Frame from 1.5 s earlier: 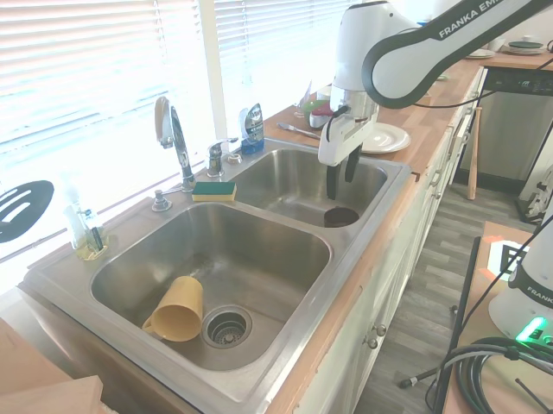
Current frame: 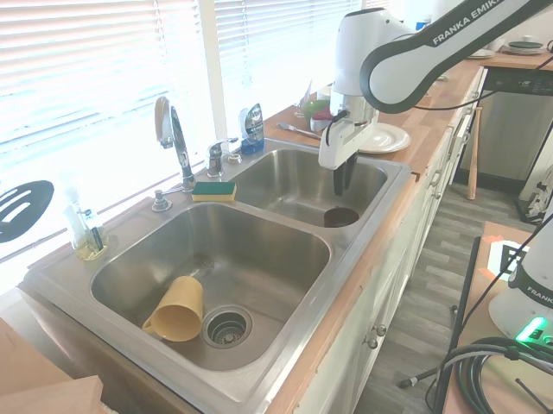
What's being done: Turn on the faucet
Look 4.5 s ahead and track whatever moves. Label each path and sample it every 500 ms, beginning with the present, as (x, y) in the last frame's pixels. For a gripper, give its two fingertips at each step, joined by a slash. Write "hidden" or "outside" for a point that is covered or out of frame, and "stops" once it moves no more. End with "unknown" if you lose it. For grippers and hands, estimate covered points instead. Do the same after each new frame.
chrome faucet handle: (221, 145) (221, 145) (221, 145) (221, 144) (217, 142) (213, 139) stops
gripper: (347, 188)/(341, 195) (319, 181)/(319, 182) (279, 170)/(279, 170) (252, 162)/(252, 162) (229, 148)/(229, 148) (219, 139)/(219, 139) (217, 133)/(217, 133) (239, 156)/(239, 156) (274, 174)/(274, 174) (309, 180)/(309, 180)

